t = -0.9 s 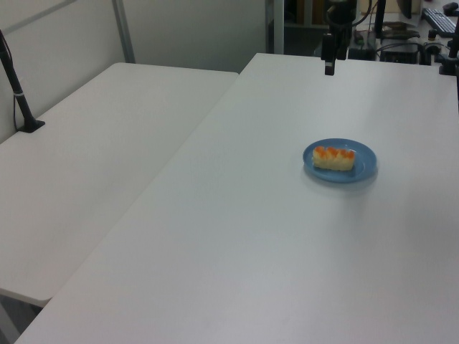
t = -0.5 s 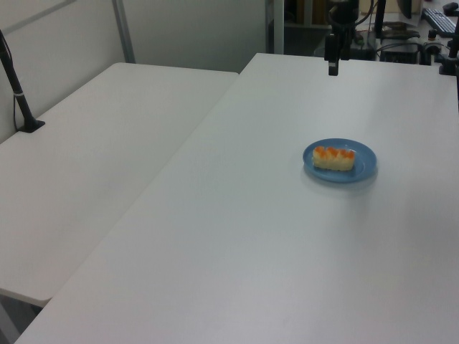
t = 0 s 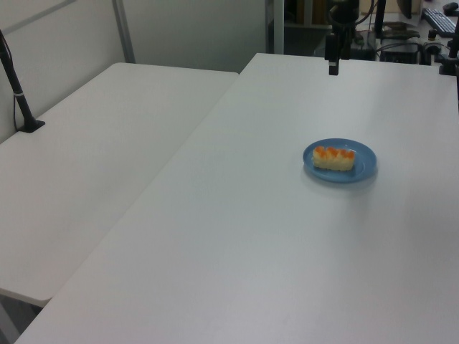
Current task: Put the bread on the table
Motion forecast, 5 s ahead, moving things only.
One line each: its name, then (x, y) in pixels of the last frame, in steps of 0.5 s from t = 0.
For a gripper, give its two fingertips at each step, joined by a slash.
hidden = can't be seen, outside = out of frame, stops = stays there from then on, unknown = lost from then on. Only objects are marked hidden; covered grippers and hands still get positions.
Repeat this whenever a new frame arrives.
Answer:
bread loaf: (334, 158) (334, 158) (334, 158) (334, 158) (334, 158) (337, 140) (335, 149) (329, 189) (328, 205) stops
gripper: (346, 62)/(335, 76) (346, 62)/(338, 76) (349, 85)/(344, 100) (342, 123)/(339, 139) (335, 150)/(333, 166) (337, 146)/(335, 154) (333, 135)/(331, 143) (335, 168)/(333, 180) (338, 192)/(332, 216) (326, 145)/(317, 165) (343, 70)/(334, 87)

